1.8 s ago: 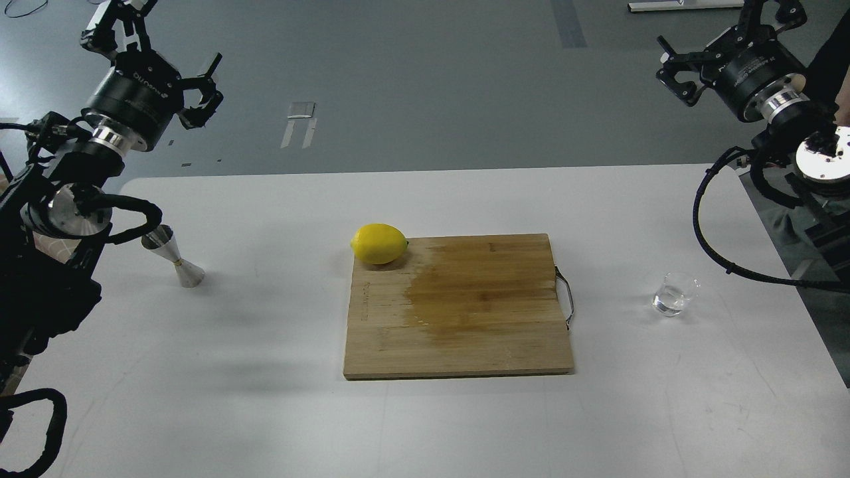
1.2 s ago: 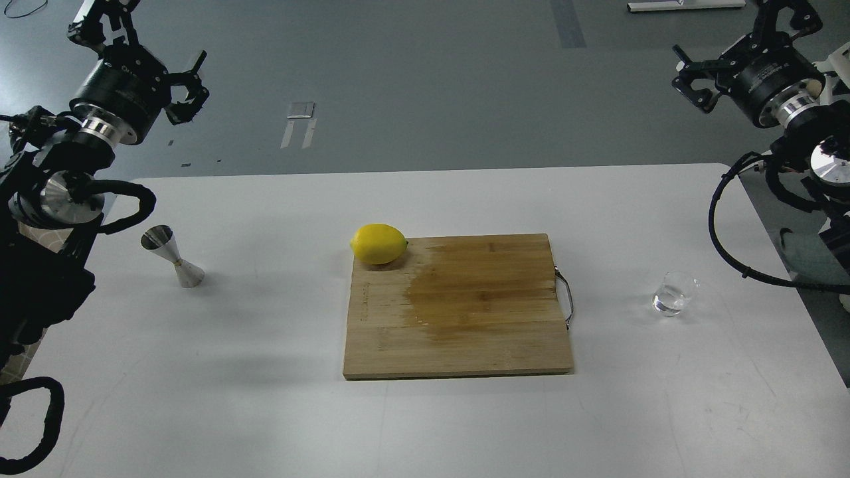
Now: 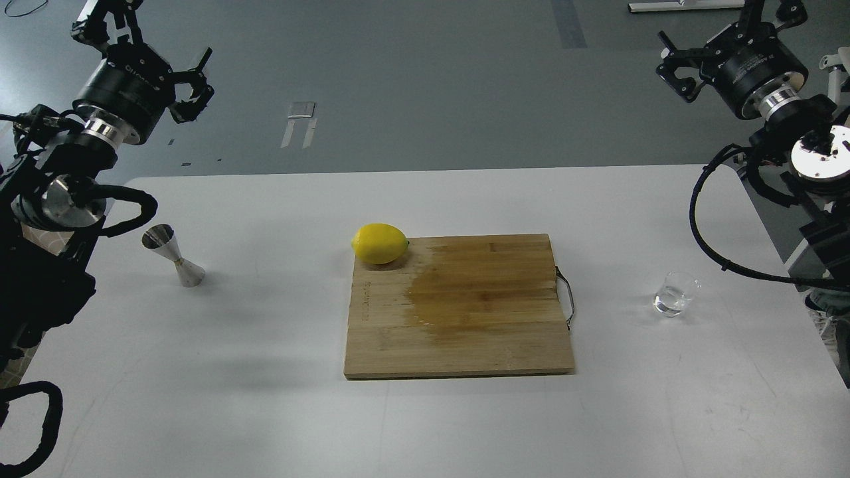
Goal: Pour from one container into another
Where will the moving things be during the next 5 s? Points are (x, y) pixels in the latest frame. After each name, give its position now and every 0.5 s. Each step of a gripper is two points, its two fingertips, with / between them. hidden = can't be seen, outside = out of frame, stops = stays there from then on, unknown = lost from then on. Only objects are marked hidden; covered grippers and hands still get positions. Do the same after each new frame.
steel jigger: (174, 256) (174, 256) (174, 256) (174, 256) (174, 256) (174, 256) (174, 256) (174, 256) (174, 256) (173, 248) (178, 218)
robot's left gripper: outside/(203, 46) outside/(212, 50) (249, 180)/(206, 143) (194, 281)/(150, 246) (165, 293)/(116, 280) (178, 275)/(130, 269) (195, 271)/(148, 266) (203, 264)/(158, 261) (200, 260)/(184, 259) (188, 263)/(188, 263) (181, 226)/(181, 226)

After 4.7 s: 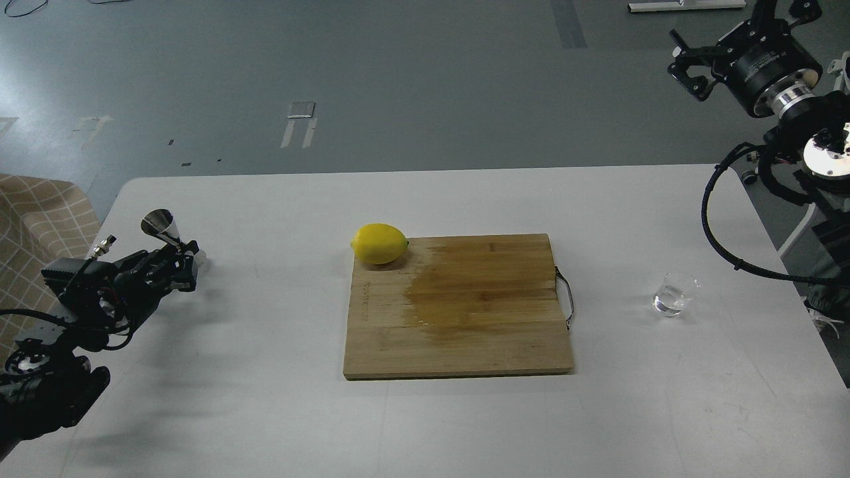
steel jigger: (173, 239) (182, 202) (237, 186) (322, 229) (384, 237) (434, 274) (467, 264) (473, 245) (454, 246) (441, 260) (438, 268)
robot's left gripper: (188, 249)/(188, 249) (201, 206)/(201, 206) (266, 187)/(266, 187) (354, 244)/(354, 244) (408, 239)/(408, 239) (444, 288)/(444, 288) (479, 277)/(479, 277) (486, 254)/(486, 254) (468, 247)/(468, 247) (455, 271)/(455, 271) (452, 274)/(452, 274)
robot's right gripper: outside/(675, 33) outside/(677, 33) outside/(676, 20) outside outside outside outside outside outside outside outside

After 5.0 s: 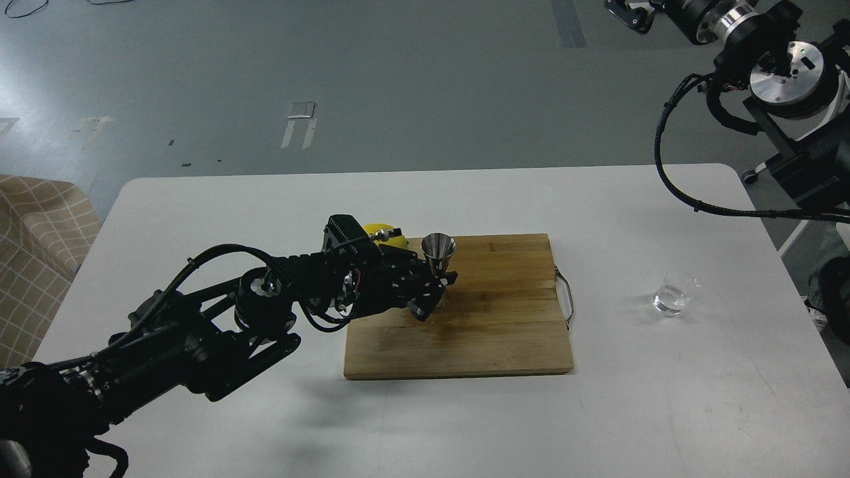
robot's left gripper: (452, 274)/(452, 274) (448, 276)/(448, 276) (449, 276)/(442, 268) (451, 280)/(441, 269) (456, 283)/(431, 257) (454, 291)/(423, 254) (400, 310)/(372, 272) (313, 284)/(279, 258) (296, 197)/(262, 195) (319, 163)/(289, 166) (329, 165)/(300, 169)
robot's right gripper: outside outside outside outside outside outside outside outside outside outside outside/(790, 263)

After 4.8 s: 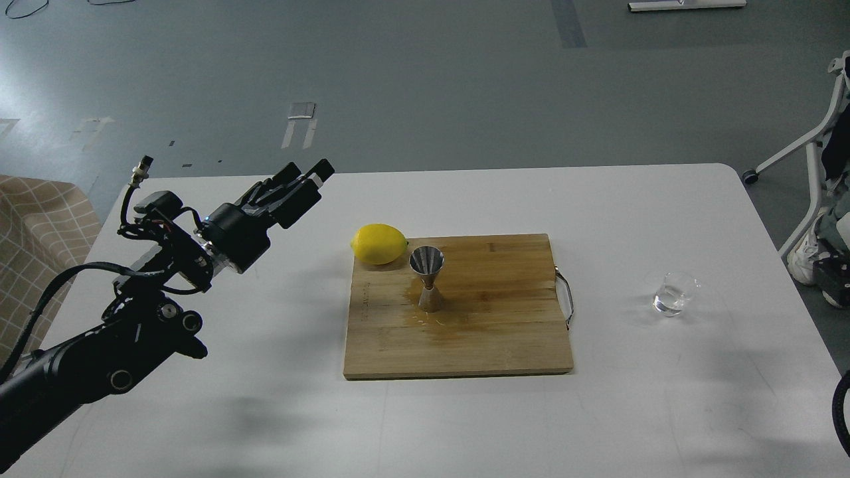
robot's right gripper: outside/(832, 239) (813, 303)/(746, 311) (737, 310)/(679, 326) (726, 296)/(670, 312) (727, 284)/(671, 300) (710, 287)/(656, 301) (703, 291)/(650, 304) (684, 291)/(650, 299) (680, 295)/(653, 301) (675, 295)/(662, 298) (658, 290)/(645, 294)

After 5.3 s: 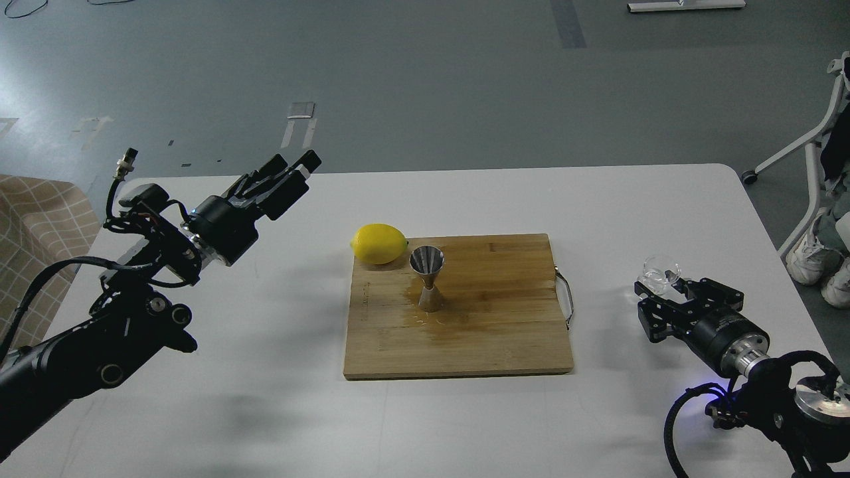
small clear glass cup: (657, 279) (671, 242) (626, 208) (558, 195) (494, 213) (453, 218) (447, 218) (436, 218) (425, 218) (416, 215) (413, 212)
robot's right gripper: (657, 278)/(644, 282) (674, 239)/(660, 244) (645, 191)/(633, 200) (552, 198)/(544, 210) (485, 218)/(479, 232) (456, 213)/(451, 227) (449, 216)/(444, 230) (439, 209)/(436, 224) (428, 205)/(427, 221) (417, 206)/(417, 222) (417, 201)/(418, 216)

